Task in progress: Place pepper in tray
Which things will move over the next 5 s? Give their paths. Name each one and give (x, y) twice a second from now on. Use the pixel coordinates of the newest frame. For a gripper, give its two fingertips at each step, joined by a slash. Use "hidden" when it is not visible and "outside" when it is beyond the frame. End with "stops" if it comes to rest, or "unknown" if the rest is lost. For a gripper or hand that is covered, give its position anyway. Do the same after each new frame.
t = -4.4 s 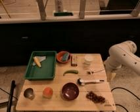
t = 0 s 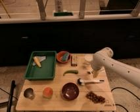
robot gripper: (95, 78)/(93, 73) (95, 77)/(93, 72) (89, 77)/(88, 72) (83, 78)/(83, 73) (79, 78)/(79, 72) (77, 78)/(77, 72) (76, 78)/(75, 71) (75, 78)/(75, 71) (75, 76)/(74, 72) (74, 74)/(74, 71) (74, 72)/(73, 69)

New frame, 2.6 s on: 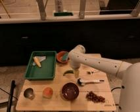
green chili pepper: (71, 72) (71, 72) (71, 72) (72, 73) (72, 72) (71, 71) (71, 69) (67, 69) (63, 69) (58, 69) (54, 69)
robot gripper: (77, 78)/(76, 71) (76, 78)/(75, 71) (75, 78)/(75, 71) (75, 76)/(74, 72) (74, 74)/(73, 70) (74, 72)/(73, 69) (74, 70)/(72, 67) (70, 70)/(68, 67) (66, 69)/(64, 67) (62, 69)/(60, 67) (58, 69)/(56, 67)

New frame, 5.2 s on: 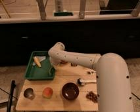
green chili pepper: (53, 69) (52, 69) (50, 68) (48, 67) (45, 66) (44, 66) (44, 66) (46, 67) stops
robot gripper: (56, 69)/(54, 67) (55, 69)/(53, 67) (54, 68)/(51, 66) (51, 67)/(48, 65) (48, 66)/(45, 64) (48, 66)/(42, 63) (50, 67)/(40, 61) (51, 67)/(40, 61) (51, 67)/(40, 60) stops

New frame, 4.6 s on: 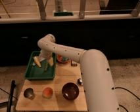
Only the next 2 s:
green chili pepper: (46, 66) (46, 66) (43, 67) stops

